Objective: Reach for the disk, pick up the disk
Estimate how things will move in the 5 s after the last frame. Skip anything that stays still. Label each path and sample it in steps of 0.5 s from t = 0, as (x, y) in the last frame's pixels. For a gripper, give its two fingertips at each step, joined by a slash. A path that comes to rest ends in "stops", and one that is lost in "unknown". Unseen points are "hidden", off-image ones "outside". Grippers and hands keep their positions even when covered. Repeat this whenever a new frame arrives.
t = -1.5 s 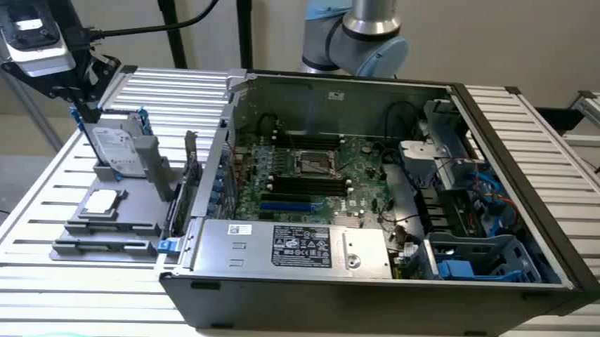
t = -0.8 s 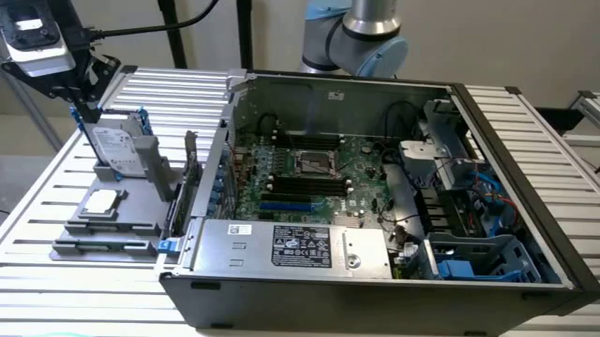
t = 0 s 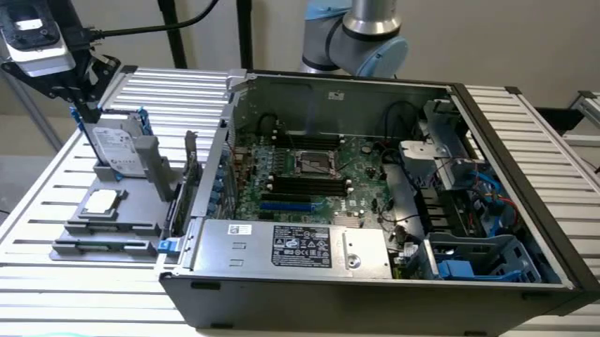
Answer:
black robot gripper: (88, 122)/(95, 121) (87, 115)/(93, 113) (85, 108)/(92, 106) (82, 104)/(89, 102) (79, 101)/(86, 99) stops

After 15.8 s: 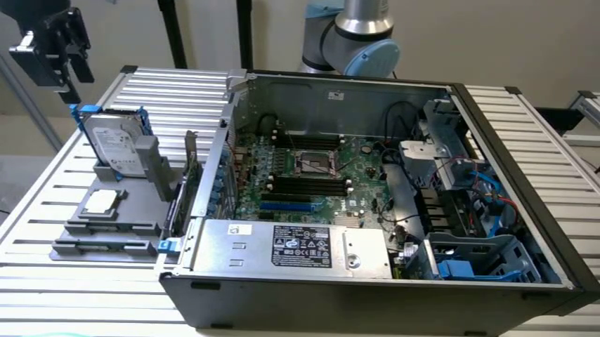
black robot gripper: (72, 102)/(87, 81) (74, 107)/(90, 85) (76, 111)/(93, 89) (77, 116)/(96, 94) (80, 121)/(98, 98) (82, 125)/(100, 103) (83, 130)/(100, 107) (85, 134)/(102, 110) (87, 136)/(103, 112) stops

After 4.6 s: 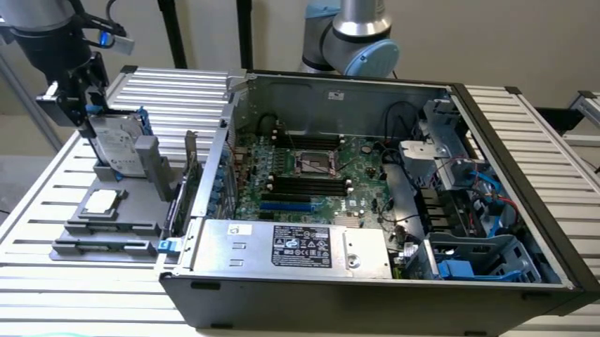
black robot gripper: (89, 138)/(103, 113) (90, 138)/(103, 114) (91, 136)/(101, 118) (93, 134)/(98, 123) stops

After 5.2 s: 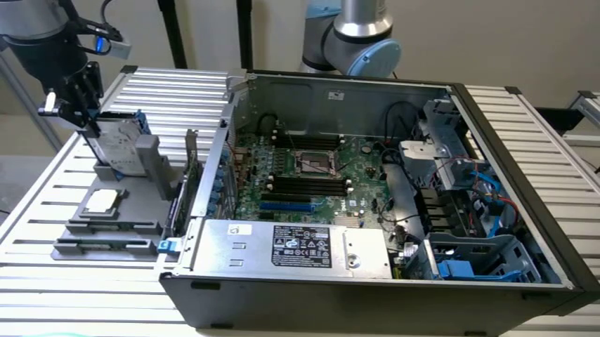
hard disk in blue caddy: (118, 144) (118, 144) (118, 144) (116, 139) (114, 133) (111, 123) (108, 112) (106, 101) (108, 90) (113, 78) (115, 70)
black robot gripper: (91, 137)/(97, 125) (91, 137)/(97, 125) (91, 137)/(97, 125) (89, 132)/(94, 121) (85, 125)/(91, 114) (80, 114)/(86, 103) (74, 103)/(81, 92) (70, 90)/(78, 79) (69, 78)/(77, 66) (74, 64)/(81, 52) (77, 55)/(83, 44)

